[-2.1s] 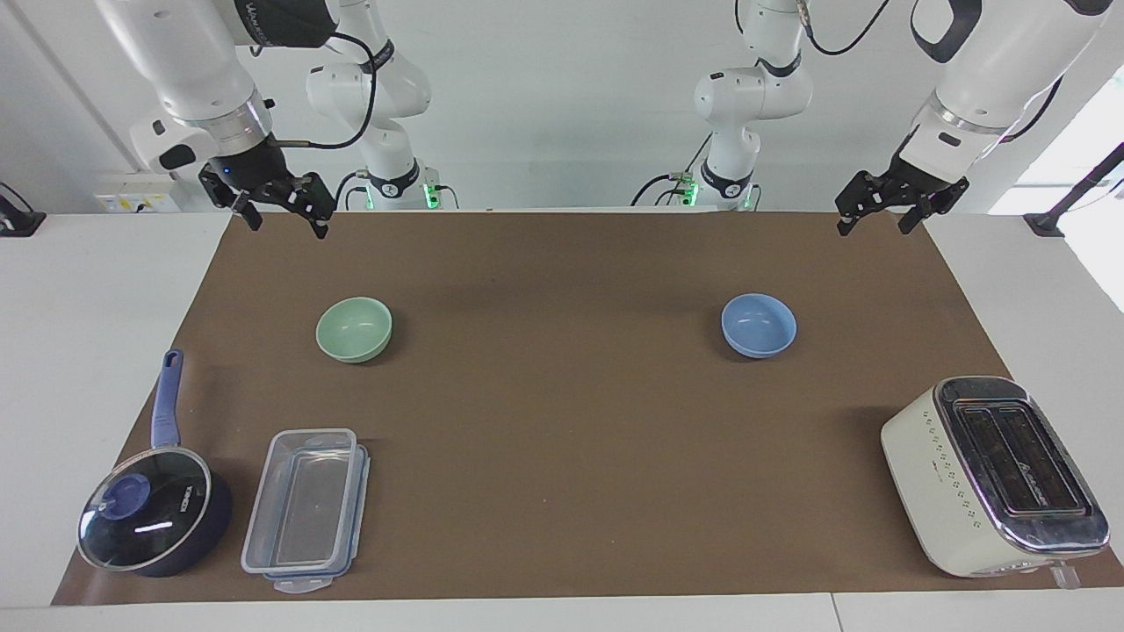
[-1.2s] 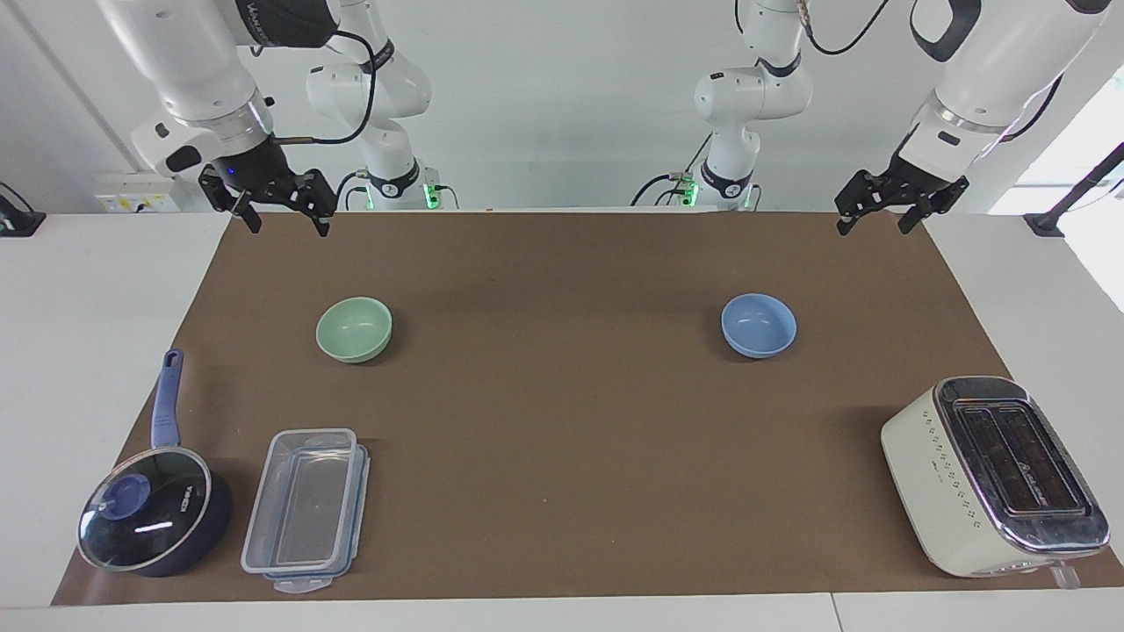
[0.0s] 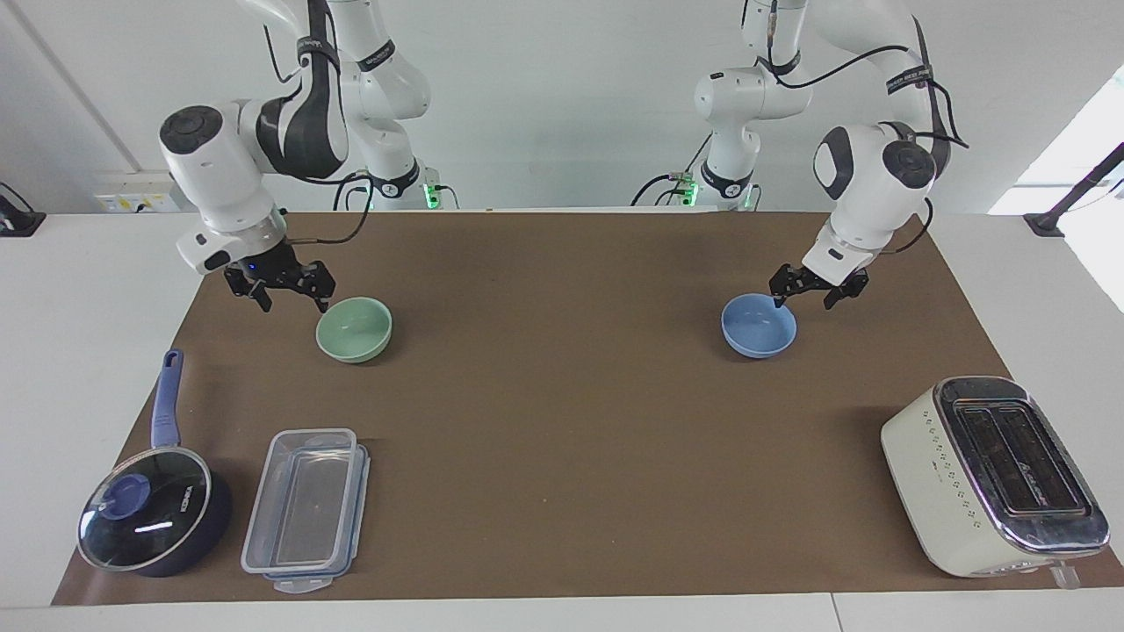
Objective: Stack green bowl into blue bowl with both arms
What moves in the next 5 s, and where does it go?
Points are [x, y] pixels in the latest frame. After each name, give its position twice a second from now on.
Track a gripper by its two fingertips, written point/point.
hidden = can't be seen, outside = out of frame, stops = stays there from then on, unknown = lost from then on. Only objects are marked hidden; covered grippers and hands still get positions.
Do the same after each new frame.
green bowl: [355, 330] [355, 330] [355, 330] [352, 329] [349, 328] [330, 309] [327, 273] [354, 262] [363, 264] [470, 277] [541, 296]
blue bowl: [759, 325] [759, 325] [759, 325] [753, 325] [744, 325] [638, 313] [583, 320] stops
robot's left gripper: [779, 306]/[825, 306] [773, 319]/[814, 320] [769, 323]/[796, 325] [779, 326]/[786, 326] [779, 326]/[781, 326] [632, 311]/[634, 311] [616, 320]/[618, 321] [604, 320]/[630, 321] [729, 288]/[781, 290] [836, 276]/[889, 275] [837, 272]/[891, 271]
robot's right gripper: [274, 312]/[326, 313] [298, 332]/[344, 332] [307, 335]/[344, 333] [325, 334]/[327, 334] [312, 329]/[314, 329] [280, 297]/[283, 296] [284, 273]/[287, 273] [307, 263]/[310, 263] [325, 263]/[328, 263] [442, 274]/[444, 274] [538, 301]/[541, 301]

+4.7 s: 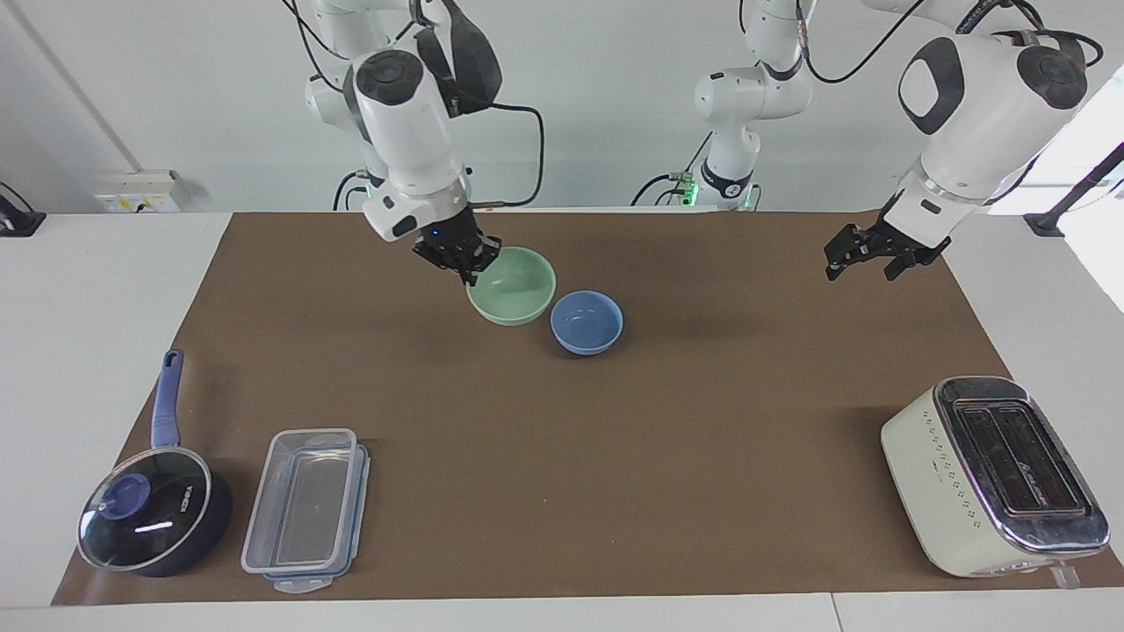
green bowl: [511, 286] [563, 303] [587, 309] stops
robot's left gripper: [835, 275]/[889, 274] [837, 260]/[892, 259] [832, 234]/[888, 234] stops
robot's right gripper: [493, 288]/[496, 288] [539, 311]/[542, 310] [556, 312]/[558, 311] [552, 316]/[555, 316] [551, 320]/[554, 320] [526, 320]/[557, 315] [414, 306]/[468, 304] [305, 278]/[363, 283] [253, 260]/[314, 267] [261, 245]/[324, 252] [266, 246]/[328, 252]

